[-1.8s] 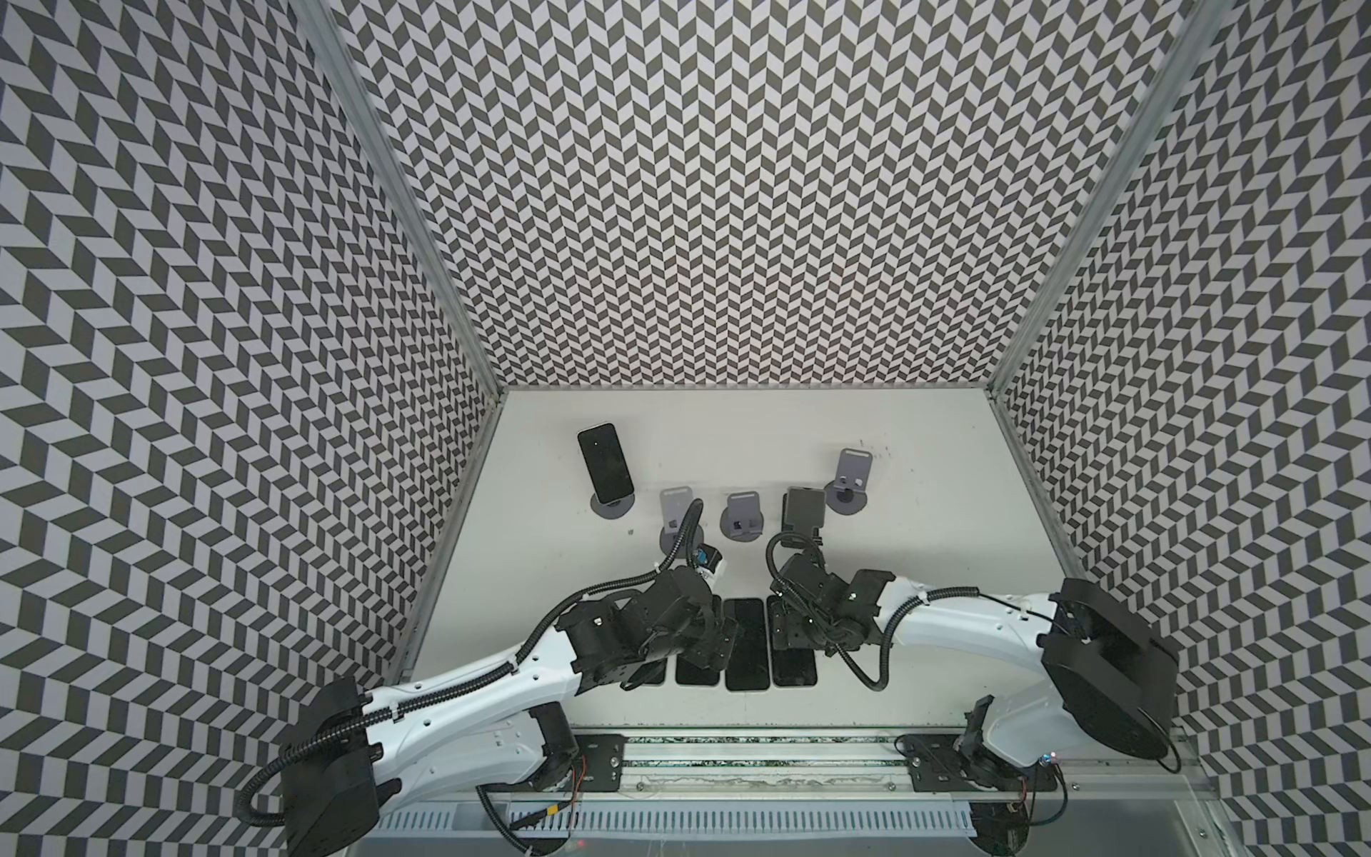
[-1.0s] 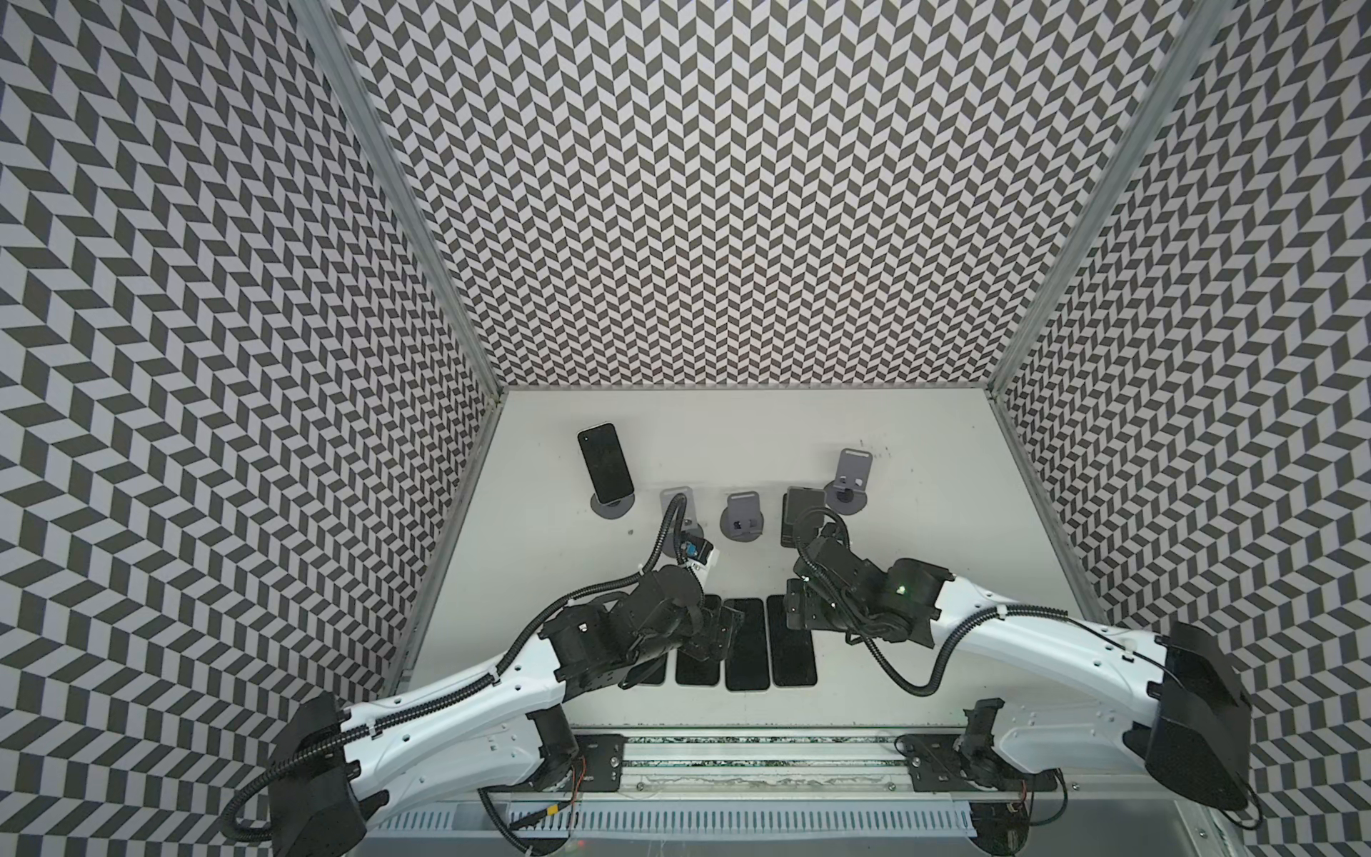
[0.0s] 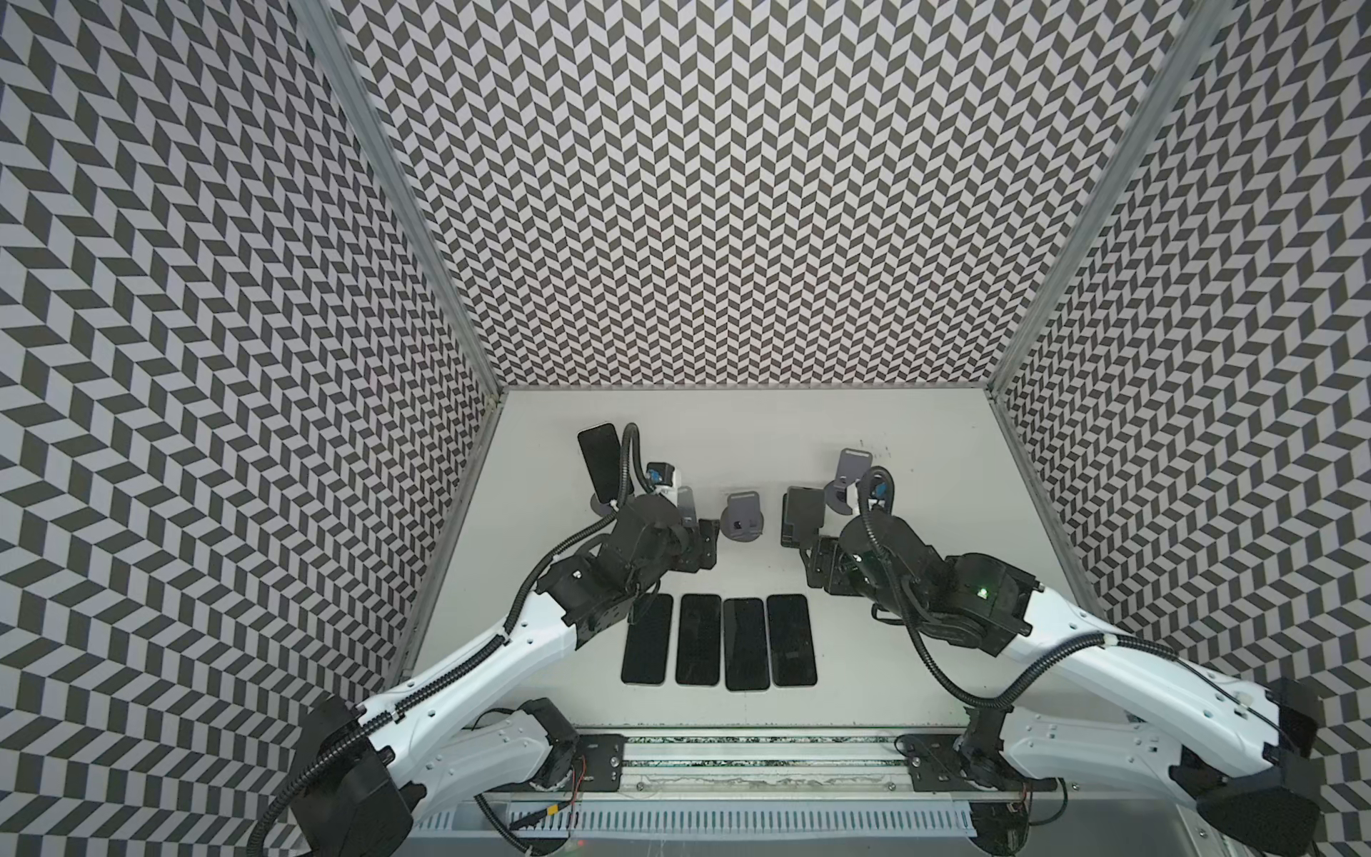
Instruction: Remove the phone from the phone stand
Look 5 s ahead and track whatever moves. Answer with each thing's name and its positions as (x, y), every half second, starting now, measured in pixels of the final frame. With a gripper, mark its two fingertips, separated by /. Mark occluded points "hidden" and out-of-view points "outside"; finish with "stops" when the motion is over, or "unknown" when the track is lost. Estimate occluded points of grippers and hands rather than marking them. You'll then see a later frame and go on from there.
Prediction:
left gripper: (713, 561)/(660, 553) (674, 483)/(622, 476) (655, 451)/(601, 446) (653, 447)/(595, 446) (648, 447)/(590, 447) (646, 451)/(586, 453) (645, 455)/(583, 457) (642, 456)/(581, 460) (639, 457)/(581, 462) stops
right gripper: (810, 585)/(808, 544) (784, 524)/(777, 486) (767, 502)/(752, 465) (760, 509)/(738, 473) (758, 513)/(735, 479) stops

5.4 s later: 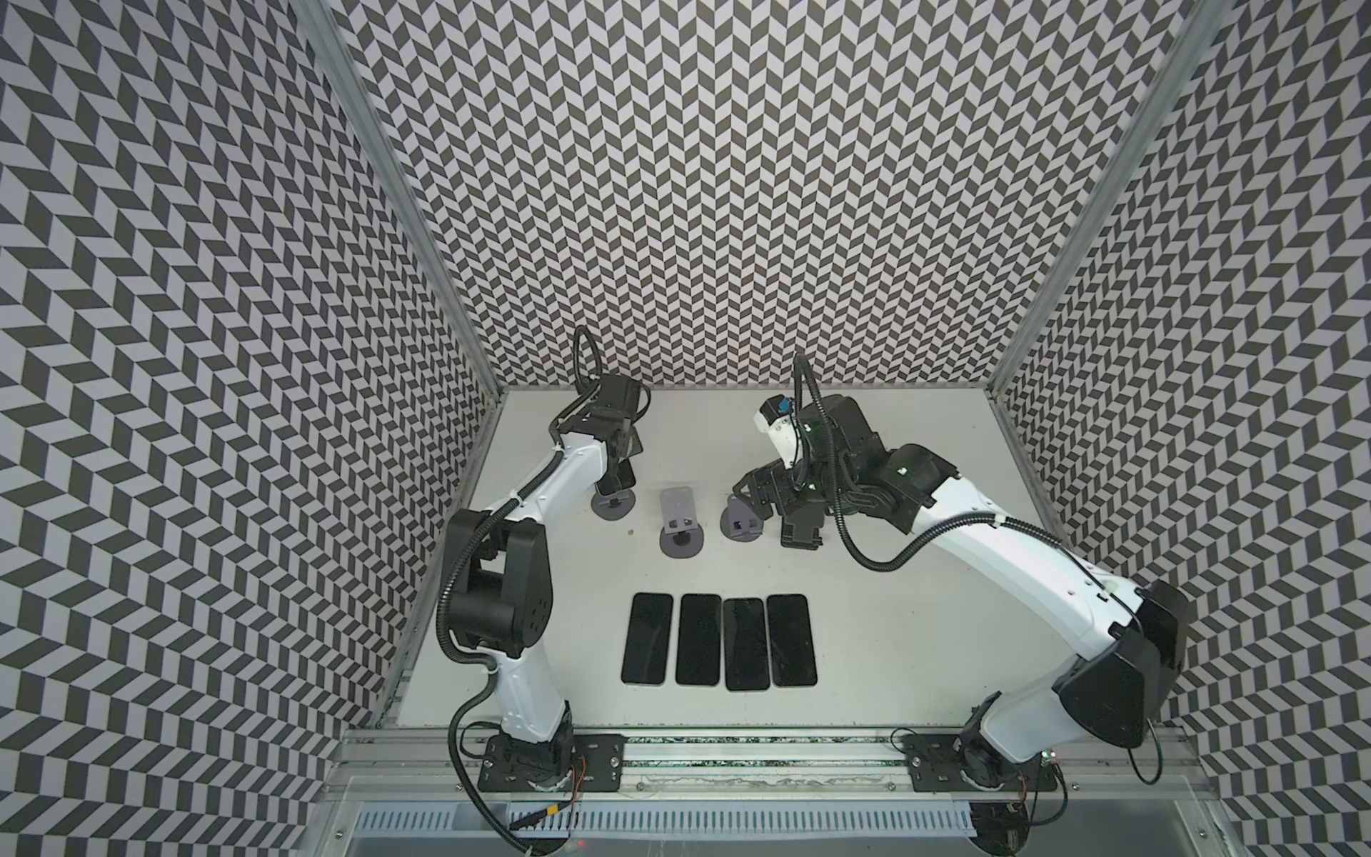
black smartphone: (606, 454) (599, 454) (593, 466) (590, 477) (589, 490) (587, 512) (587, 529) (590, 537) (596, 534) (610, 550) (611, 589)
left gripper: (628, 450)/(587, 456) (621, 451)/(579, 456) (614, 464)/(571, 467) (611, 474)/(569, 477) (610, 489)/(567, 490) (609, 512)/(566, 512) (608, 528)/(566, 528) (612, 535)/(568, 534) (619, 534)/(574, 530) (634, 548)/(589, 544) (634, 580)/(590, 576)
right gripper: (758, 516)/(733, 486) (758, 516)/(733, 486) (757, 515)/(731, 485) (748, 514)/(724, 485) (737, 532)/(712, 504) (725, 569)/(695, 541) (718, 584)/(688, 555) (717, 592)/(687, 563) (721, 598)/(689, 570) stops

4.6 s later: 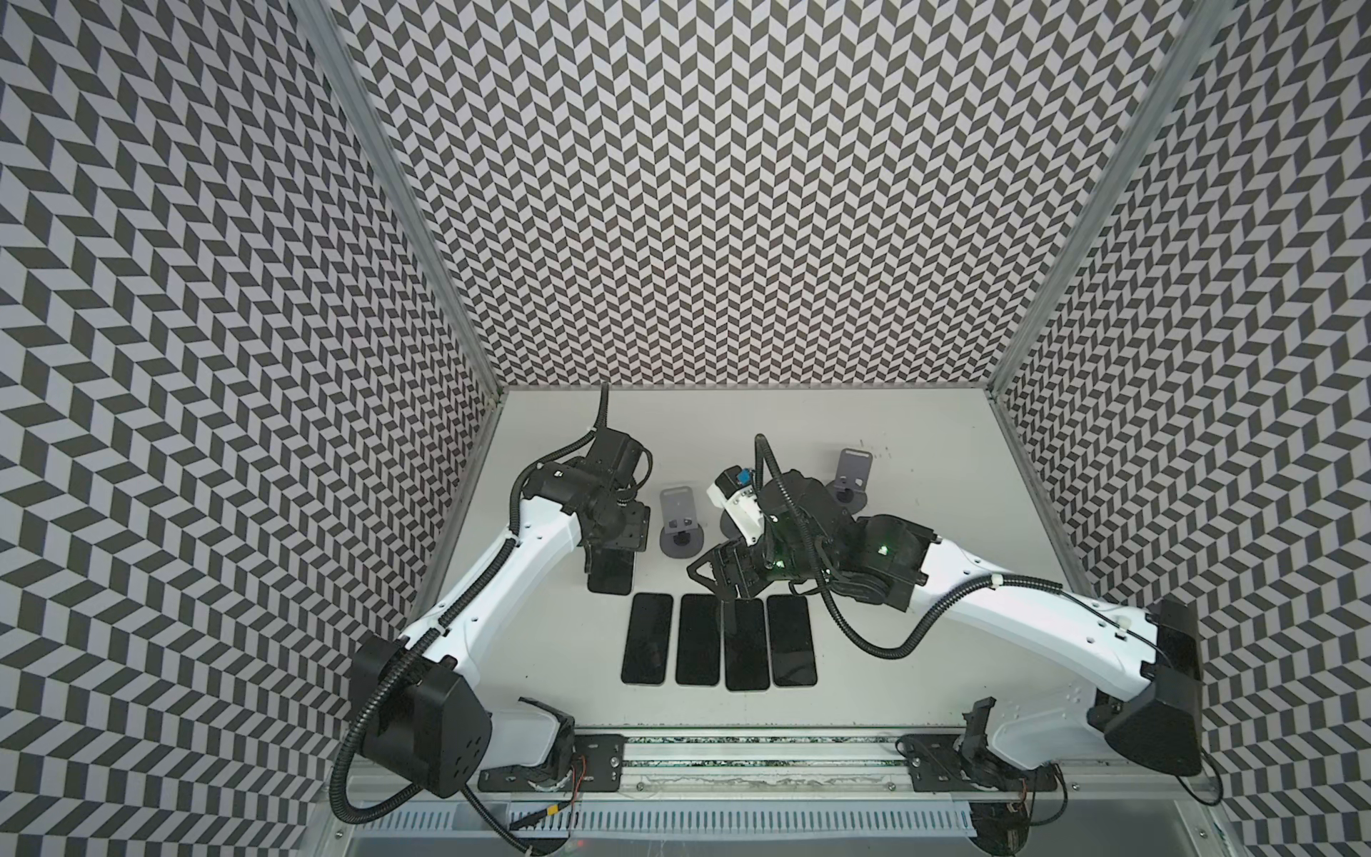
black smartphone: (613, 553) (611, 595) (603, 610) (596, 615) stops
left gripper: (636, 551)/(591, 546) (634, 585)/(589, 580) (628, 597)/(581, 593) (622, 602)/(575, 597) (621, 607)/(574, 603) (626, 610)/(569, 606) (628, 607)/(563, 603) (628, 591)/(558, 588) (644, 538)/(583, 535) (633, 459)/(583, 463) (574, 478)/(522, 487)
right gripper: (720, 600)/(688, 570) (726, 608)/(694, 576) (732, 612)/(698, 580) (743, 611)/(704, 575) (743, 609)/(703, 573) (743, 608)/(703, 572) (743, 608)/(703, 572) (740, 591)/(697, 550) (762, 524)/(734, 477) (820, 476)/(811, 425) (900, 509)/(897, 452)

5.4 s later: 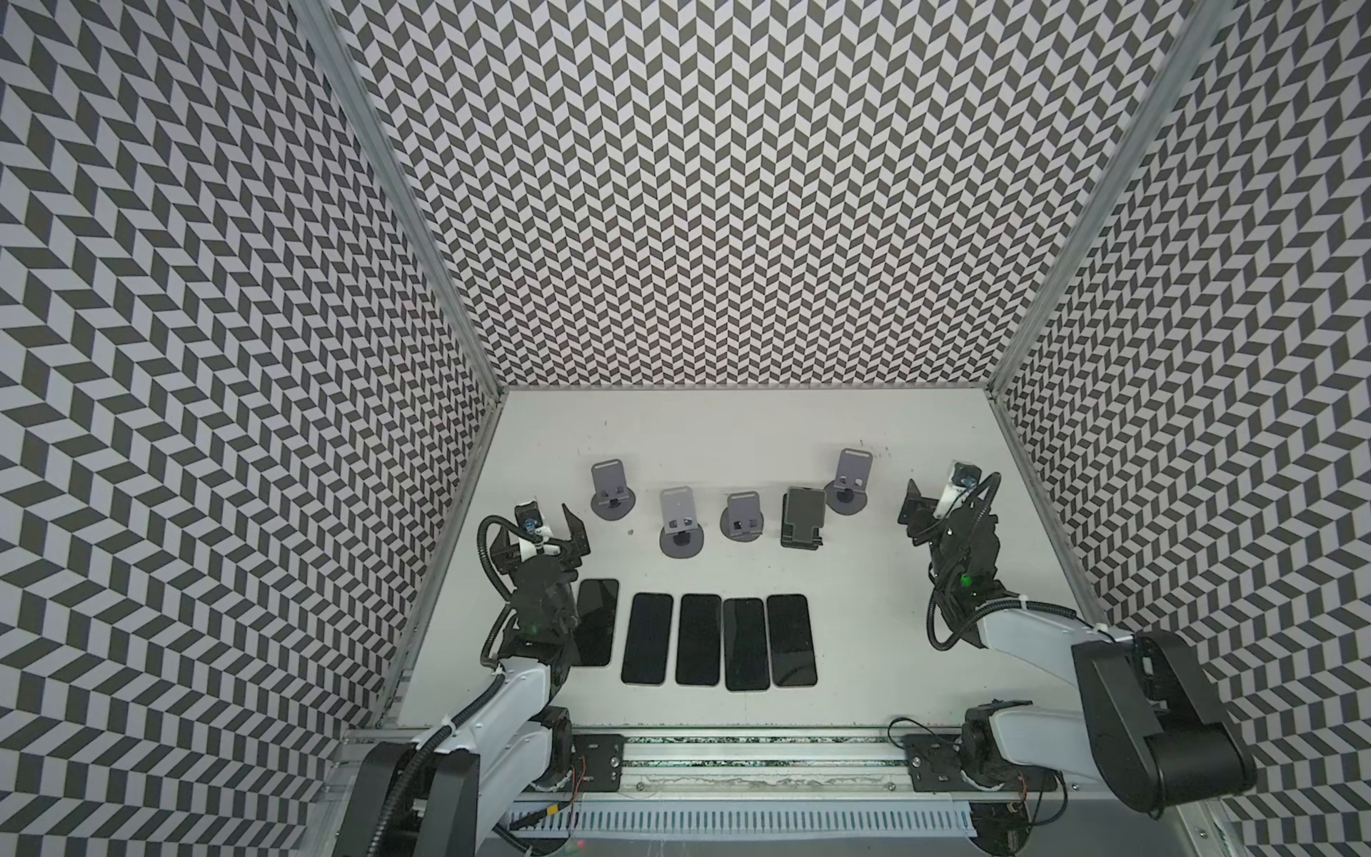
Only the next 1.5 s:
left gripper: (563, 503)/(510, 514) (587, 493)/(532, 496) (603, 505)/(547, 497) (600, 496)/(546, 493)

